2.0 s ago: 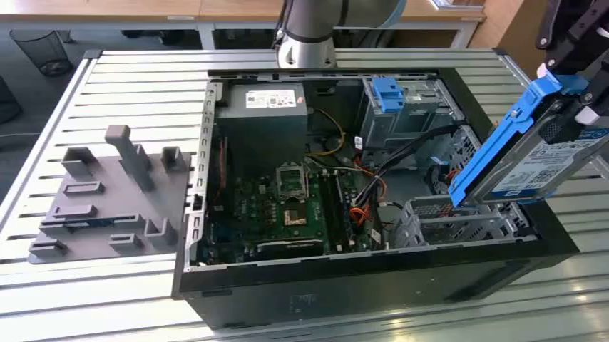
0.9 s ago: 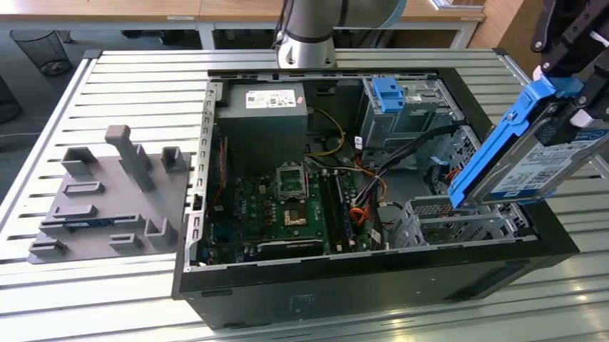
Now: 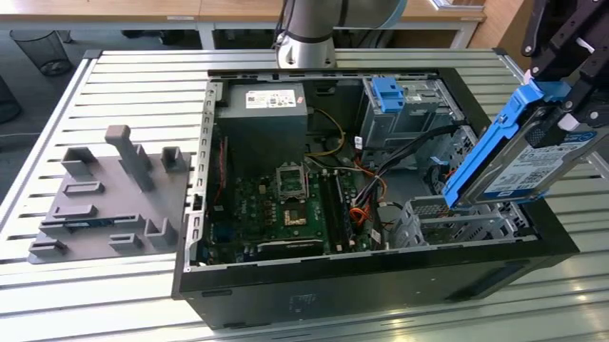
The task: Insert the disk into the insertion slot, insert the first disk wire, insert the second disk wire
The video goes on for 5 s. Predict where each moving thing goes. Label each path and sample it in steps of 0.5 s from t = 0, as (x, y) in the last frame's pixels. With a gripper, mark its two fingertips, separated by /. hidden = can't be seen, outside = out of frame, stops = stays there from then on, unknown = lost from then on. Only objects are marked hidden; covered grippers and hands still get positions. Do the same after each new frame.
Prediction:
hard disk in blue caddy: (533, 149) (526, 151) (519, 153) (514, 156) (509, 158) (505, 160) (502, 161) (500, 162) (498, 163) stops
gripper: (521, 117)/(539, 139) (514, 118)/(531, 141) (504, 122)/(520, 144) (497, 126)/(511, 148) (492, 131)/(506, 152) (489, 132)/(503, 154) (486, 134)/(500, 156) (484, 136)/(497, 157) (480, 138)/(494, 160) stops

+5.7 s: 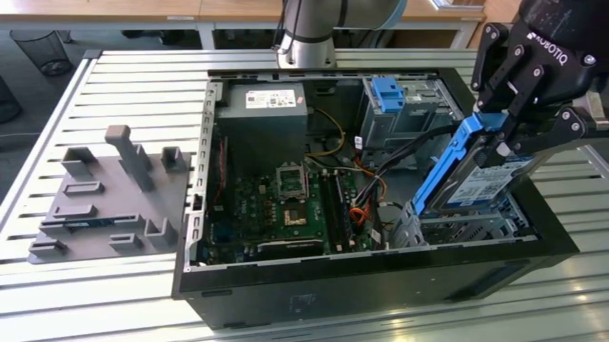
hard disk in blue caddy: (491, 165) (489, 167) (487, 169) (485, 171) (483, 173) (482, 175) (480, 178) (478, 180) (477, 182) (474, 185) (472, 188)
gripper: (474, 140)/(486, 161) (472, 142)/(484, 163) (470, 145)/(482, 165) (469, 147)/(480, 168) (467, 150)/(478, 170) (465, 153)/(477, 173) (464, 155)/(474, 175) (462, 158)/(472, 178) (460, 161)/(470, 181) (458, 164)/(468, 184) (456, 167)/(466, 187)

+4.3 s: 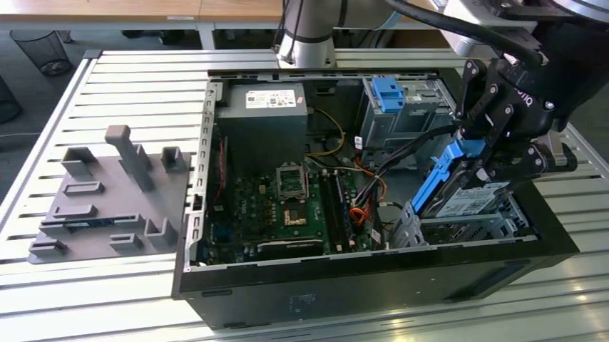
hard disk in blue caddy: (475, 184) (473, 187) (471, 190) (468, 192) (467, 194) (465, 195) (464, 197) (462, 199) (461, 201) (459, 203) (455, 207)
gripper: (459, 163)/(469, 183) (457, 166)/(467, 186) (455, 168)/(465, 188) (454, 171)/(463, 190) (452, 173)/(462, 192) (451, 175)/(460, 194) (450, 176)/(459, 196) (449, 178)/(458, 197) (447, 180)/(457, 199) stops

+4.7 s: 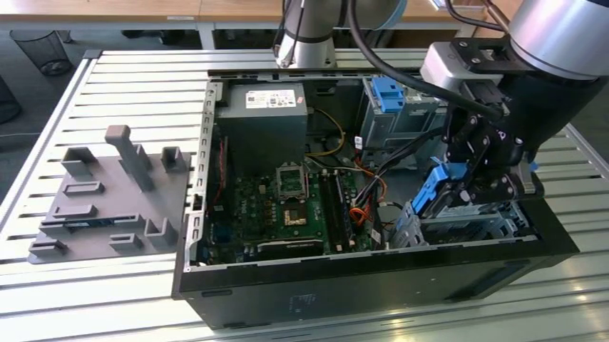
hard disk in blue caddy: (459, 203) (453, 210) (448, 217) (443, 224) (439, 230) stops
gripper: (446, 182)/(455, 202) (445, 184)/(453, 204) (443, 186)/(452, 205) (442, 187)/(451, 207) (440, 186)/(451, 211) (440, 189)/(450, 212) (442, 199)/(445, 204) stops

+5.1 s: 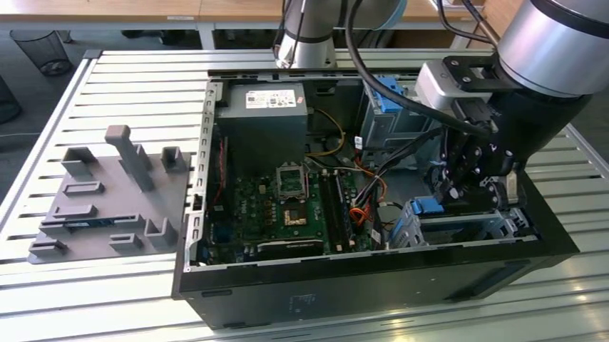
gripper: (445, 199)/(445, 199) (445, 199)/(445, 199) (445, 198)/(445, 199) (445, 198)/(445, 199) (452, 198)/(452, 198) (457, 197)/(457, 197) (456, 193)/(456, 194) (456, 188)/(456, 188) (455, 184)/(455, 185) (455, 180)/(456, 180) (460, 179)/(460, 179)

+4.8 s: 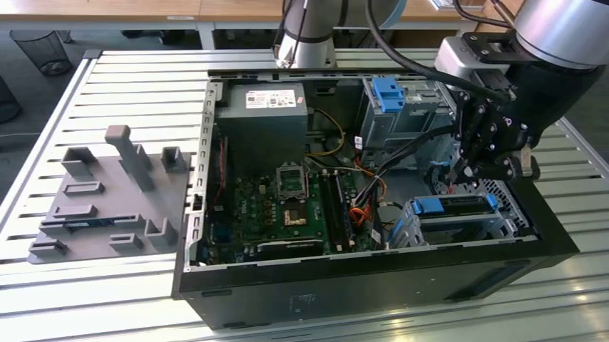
gripper: (458, 179)/(458, 179) (460, 178)/(460, 178) (460, 175)/(460, 176) (462, 174)/(462, 174) (465, 172)/(465, 173) (464, 167)/(468, 176) (466, 166)/(469, 175) (467, 167)/(470, 176) (468, 166)/(472, 179) stops

